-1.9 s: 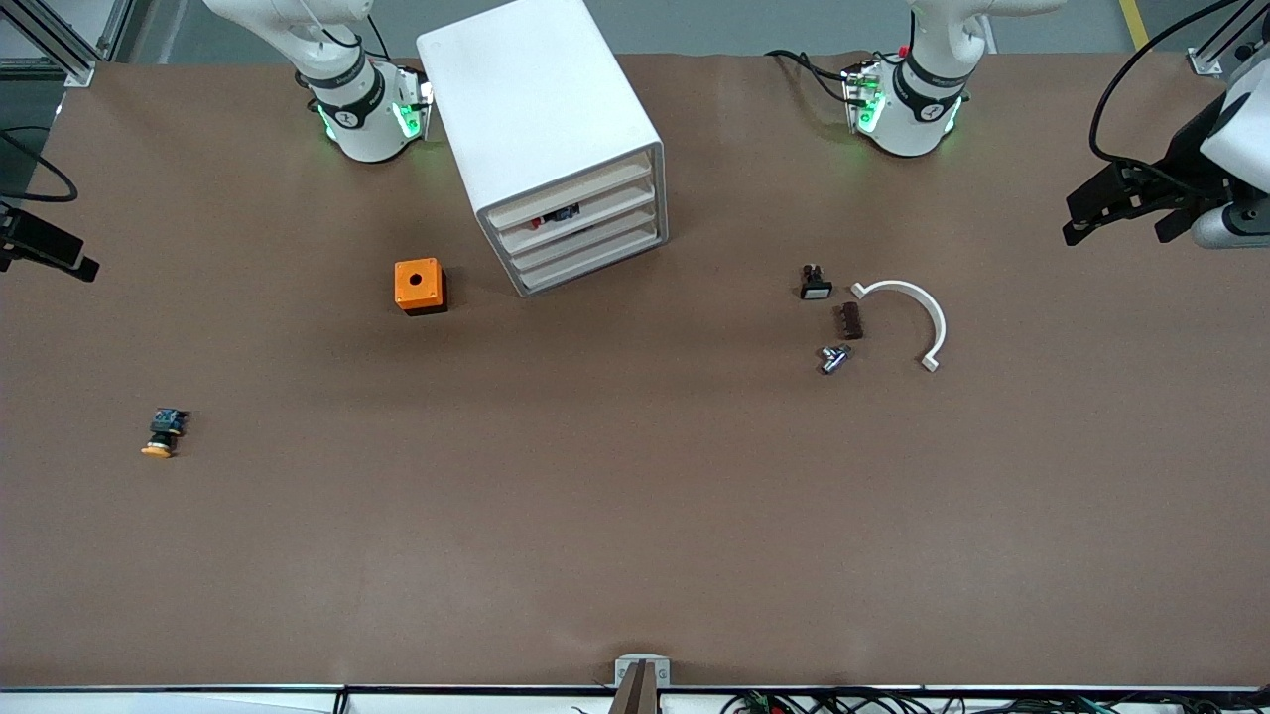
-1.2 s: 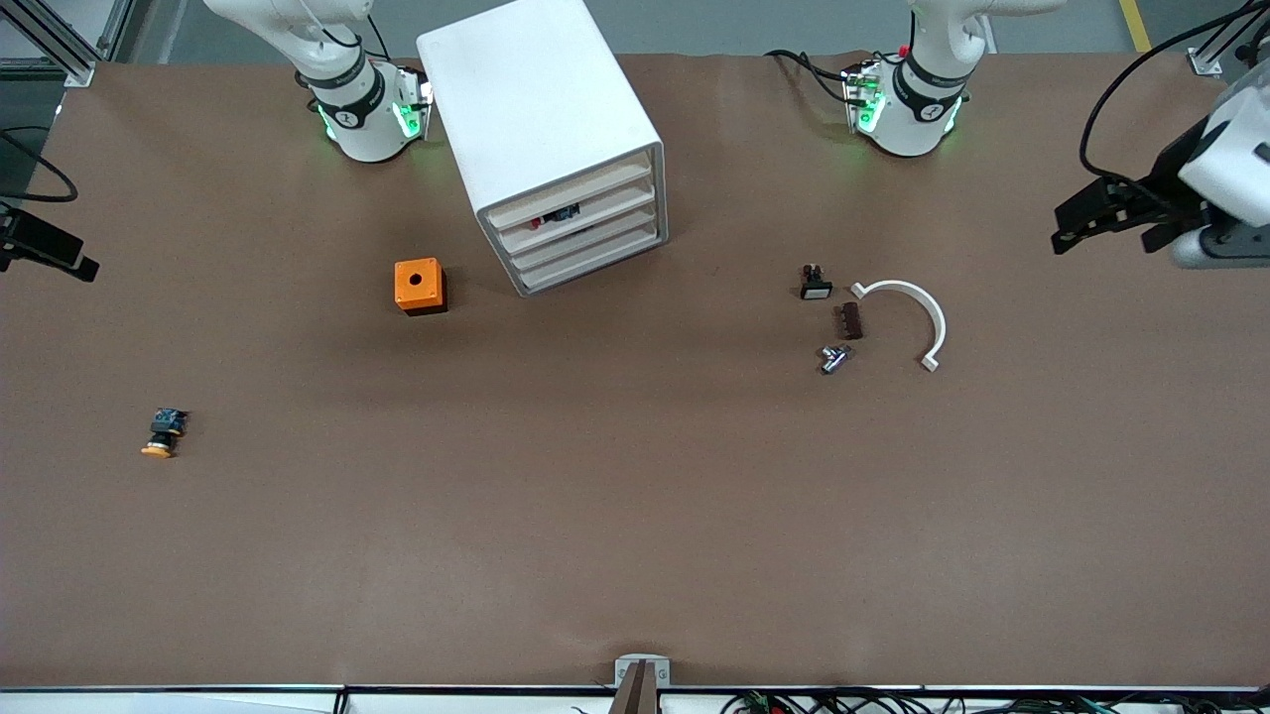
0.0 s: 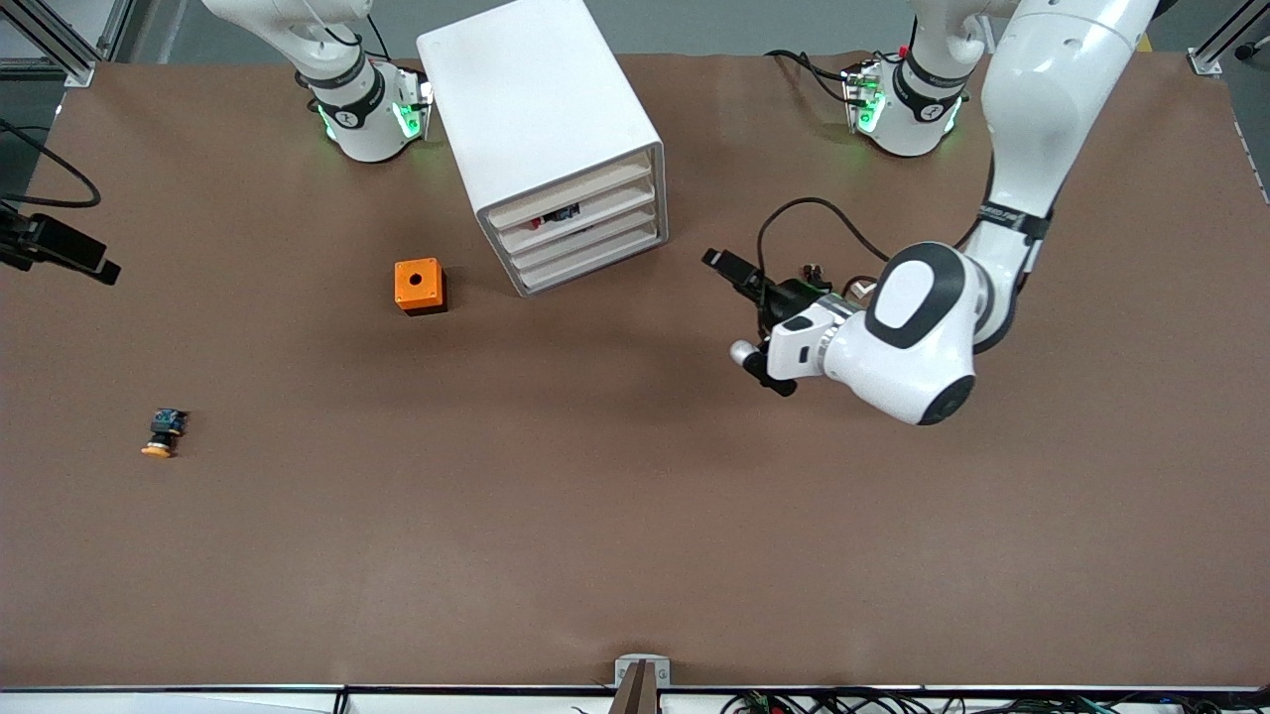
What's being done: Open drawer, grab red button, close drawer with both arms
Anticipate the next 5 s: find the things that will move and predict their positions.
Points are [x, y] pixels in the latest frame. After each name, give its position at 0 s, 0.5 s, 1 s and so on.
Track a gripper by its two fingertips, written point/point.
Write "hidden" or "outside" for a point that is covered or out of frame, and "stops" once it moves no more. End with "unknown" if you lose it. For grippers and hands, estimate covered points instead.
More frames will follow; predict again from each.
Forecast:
red push button: [556, 214] [556, 214] [556, 214] [556, 214] [556, 214] [556, 216] [562, 232] [574, 252] [580, 261] stops
white cabinet drawer: [552, 165] [552, 165] [552, 165] [552, 165] [552, 165] [554, 169] [562, 186] [573, 206] [578, 216] stops
robot's left gripper: [706, 256]/[738, 284] [616, 247]/[642, 278] [586, 224]/[604, 251] [594, 220]/[605, 239] [582, 203]/[592, 220] [584, 207]/[587, 212] [593, 229]/[596, 233] [609, 255]/[611, 259] [613, 262]/[616, 268] [631, 282]/[650, 302] [701, 326]/[725, 351]
robot's right gripper: [36, 264]/[114, 276] [108, 248]/[177, 276] [176, 236]/[238, 275] [191, 232]/[249, 275] [195, 238]/[254, 281] [207, 238]/[264, 283] [262, 228]/[313, 277] [402, 225]/[444, 280] [506, 234]/[541, 289] [543, 252]/[575, 303] [544, 248]/[573, 298]

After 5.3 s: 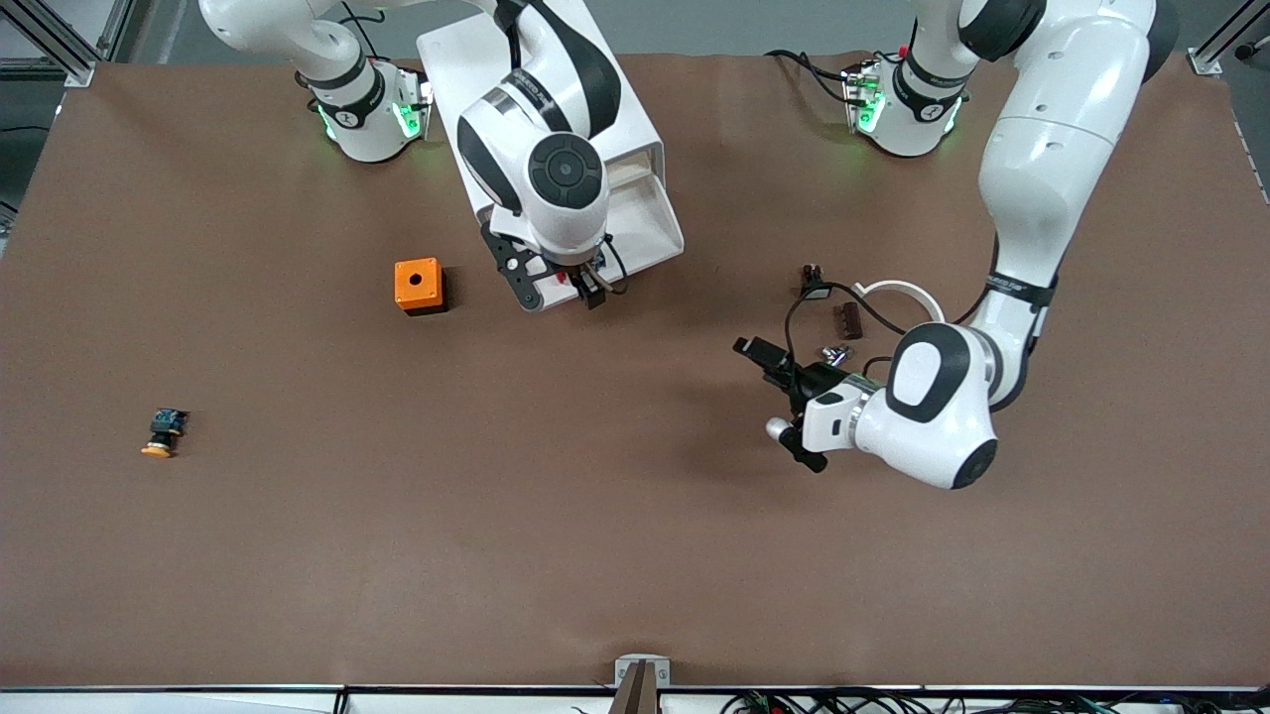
red push button: [581, 262] [581, 262] [581, 262] [581, 262] [590, 273] [591, 276] hidden [237, 307] [176, 373] [194, 399] [212, 425]
white cabinet drawer: [579, 218] [579, 218] [579, 218] [579, 218] [579, 218] [579, 218] [579, 218] [579, 218] [577, 214] [566, 193] [556, 172]
robot's left gripper: [737, 345]/[765, 372] [778, 357]/[816, 385] [783, 362]/[823, 391] [762, 363]/[814, 386] [755, 370]/[811, 381] [740, 371]/[797, 364] [680, 367]/[734, 343] [615, 352]/[665, 329] [580, 312]/[629, 290] [542, 255]/[590, 235] [536, 248]/[585, 231]
robot's right gripper: [556, 243]/[585, 293] [564, 244]/[591, 291] [574, 251]/[590, 278] [576, 250]/[591, 276] [585, 254]/[599, 277] [578, 249]/[591, 271] [450, 243]/[468, 268] [212, 293]/[242, 309] [162, 372]/[190, 380] [181, 415]/[207, 421] [204, 430]/[228, 434]

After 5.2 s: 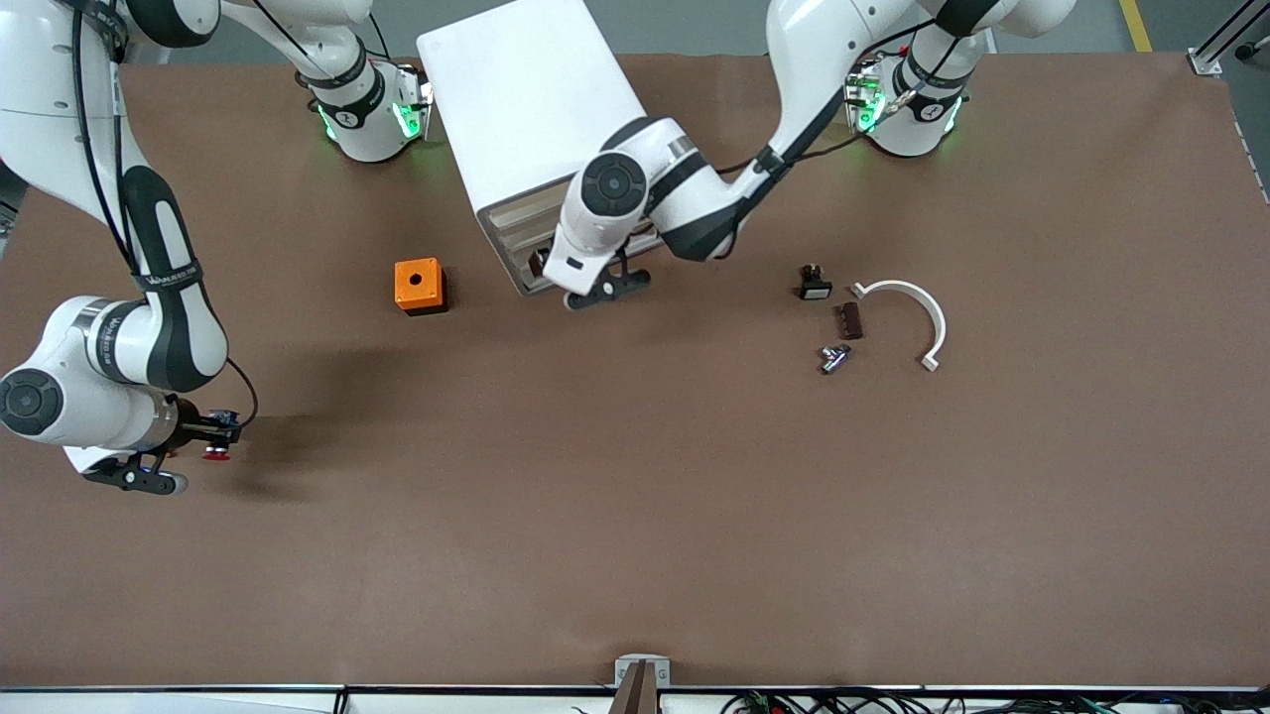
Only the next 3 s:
robot's left gripper: [546, 270]/[596, 254] [639, 374]/[695, 366] [750, 398]/[813, 399] [879, 389]/[950, 393] [1029, 342]/[1111, 347] [1104, 286]/[1194, 288] [1100, 265]/[1191, 264]
robot's right gripper: [209, 429]/[233, 433] [212, 432]/[234, 436] [203, 432]/[241, 438] [158, 410]/[215, 420] [112, 341]/[175, 351] [63, 291]/[132, 301] [17, 281]/[95, 289]

